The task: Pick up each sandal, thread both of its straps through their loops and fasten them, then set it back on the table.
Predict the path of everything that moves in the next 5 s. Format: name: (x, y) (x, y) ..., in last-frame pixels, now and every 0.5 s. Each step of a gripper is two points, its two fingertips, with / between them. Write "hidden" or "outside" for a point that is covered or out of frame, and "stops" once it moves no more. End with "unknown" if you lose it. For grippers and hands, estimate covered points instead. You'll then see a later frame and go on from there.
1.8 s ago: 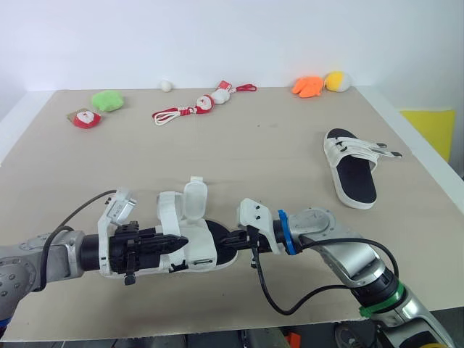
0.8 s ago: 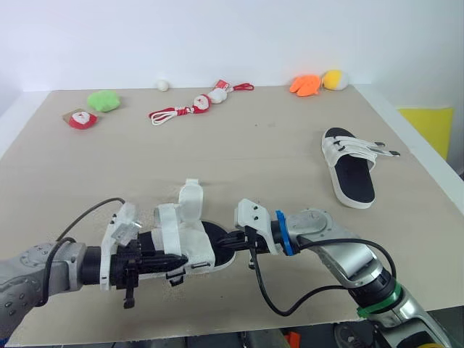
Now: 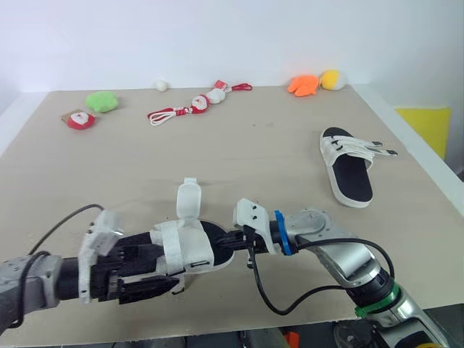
left gripper: (180, 281)/(167, 252) (164, 326)/(152, 294) (192, 309)/(173, 279) (185, 308)/(182, 305) (181, 347)/(178, 343) (160, 338)/(147, 304) (150, 315)/(147, 283) (170, 327)/(174, 297) (190, 340)/(198, 315) (201, 341)/(206, 334) (200, 298)/(204, 298)

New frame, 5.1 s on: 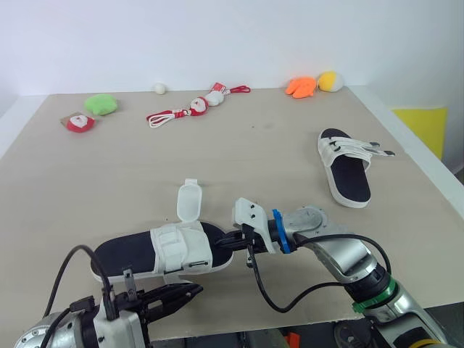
white and black strap sandal: (163, 250) (163, 250) (162, 249) (162, 249) (162, 249) (162, 249) (162, 249) (160, 247) (158, 245) (156, 243) (157, 241)
left gripper: (199, 287)/(204, 289) (204, 262)/(208, 261) (178, 189)/(180, 186) (171, 193)/(173, 190) (165, 197)/(165, 194) (165, 202)/(166, 199) (166, 207)/(167, 204) (165, 209)/(166, 206) (162, 210)/(163, 207) (159, 211)/(161, 208) (160, 203)/(162, 200)

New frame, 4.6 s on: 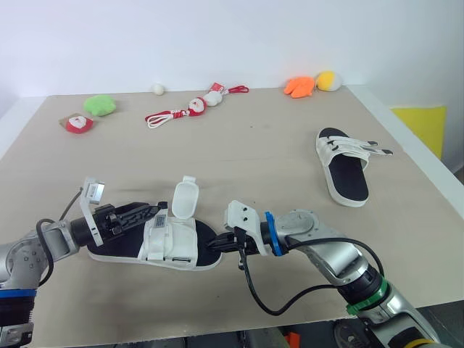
white and black strap sandal: (156, 242) (157, 241) (158, 240) (159, 238) (162, 237) (162, 240) (164, 246) (162, 246) (164, 244) stops
left gripper: (159, 211)/(160, 208) (160, 201)/(162, 198) (161, 191)/(164, 187) (165, 185)/(168, 178) (180, 193)/(178, 170) (190, 181)/(190, 174) (193, 154)/(195, 151) (235, 170)/(232, 171) (245, 171)/(243, 189) (215, 186)/(205, 174) (199, 207)/(185, 170)
right gripper: (206, 244)/(209, 249) (206, 240)/(209, 244) (207, 235)/(210, 239) (207, 231)/(210, 236) (208, 232)/(211, 236) (209, 232)/(212, 236) stops

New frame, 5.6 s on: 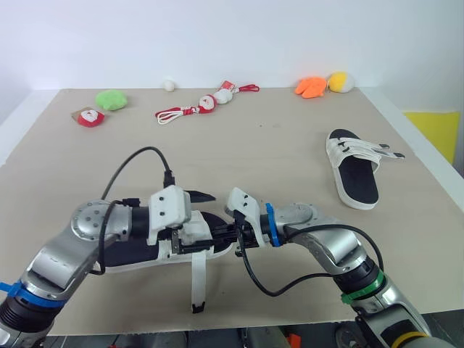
left gripper: (221, 241)/(216, 199) (158, 250)/(151, 228) (194, 309)/(180, 281) (206, 294)/(195, 280) (207, 261)/(203, 260) (200, 223)/(196, 223) (194, 217)/(190, 217) (196, 221)/(192, 221) (199, 224)/(195, 224) (201, 228)/(197, 228) (203, 234)/(199, 234)

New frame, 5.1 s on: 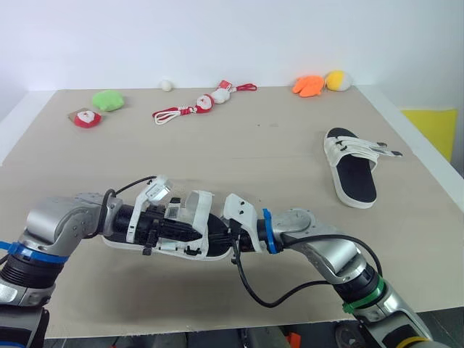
left gripper: (203, 236)/(199, 235) (203, 242)/(199, 240) (204, 242)/(200, 240) (204, 240)/(201, 239) (205, 239)/(201, 237) (206, 247)/(197, 225) (187, 268)/(180, 237) (192, 277)/(181, 247) (200, 284)/(187, 258) (195, 297)/(188, 284) (181, 298)/(177, 285)

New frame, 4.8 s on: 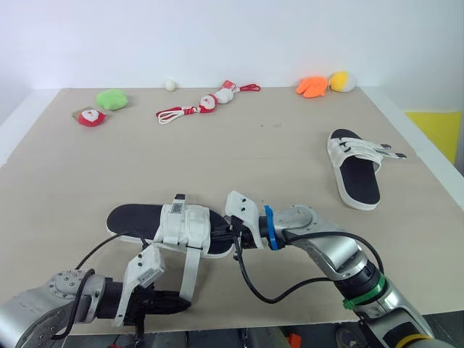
left gripper: (191, 304)/(188, 300) (166, 288)/(160, 263) (152, 279)/(146, 239) (184, 299)/(192, 266) (196, 314)/(204, 294) (199, 277)/(204, 264) (199, 226)/(204, 219) (199, 183)/(204, 181) (195, 189)/(199, 187) (200, 191)/(204, 189) (201, 196)/(204, 194)

